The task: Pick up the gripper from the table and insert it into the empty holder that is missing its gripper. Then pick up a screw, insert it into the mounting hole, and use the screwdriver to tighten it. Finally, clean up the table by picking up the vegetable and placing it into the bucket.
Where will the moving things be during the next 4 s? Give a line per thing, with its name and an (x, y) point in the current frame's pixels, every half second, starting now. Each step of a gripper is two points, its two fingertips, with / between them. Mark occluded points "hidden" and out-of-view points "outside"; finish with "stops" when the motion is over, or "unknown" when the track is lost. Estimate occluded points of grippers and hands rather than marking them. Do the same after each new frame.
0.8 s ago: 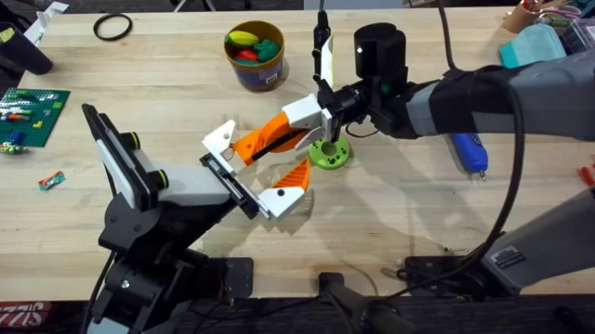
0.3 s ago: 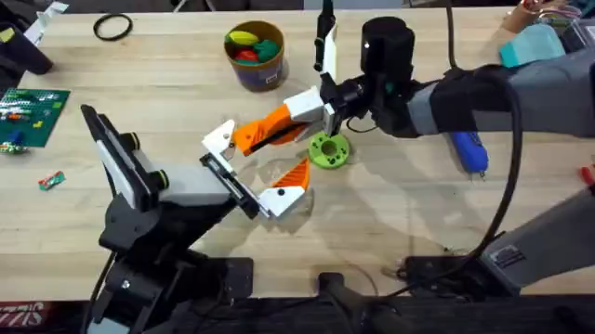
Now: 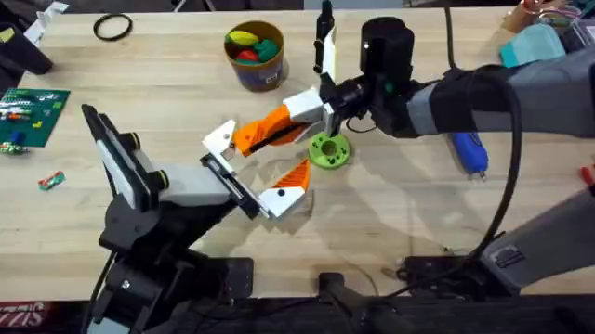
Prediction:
left gripper: (269, 119)/(308, 158) (272, 122)/(310, 162) (280, 128)/(314, 170) (279, 127)/(312, 169) (276, 125)/(311, 166) stops
right gripper: (244, 154)/(253, 152) (240, 161)/(249, 158) (234, 163)/(244, 160) (230, 162)/(240, 159) (228, 161)/(238, 157) stops

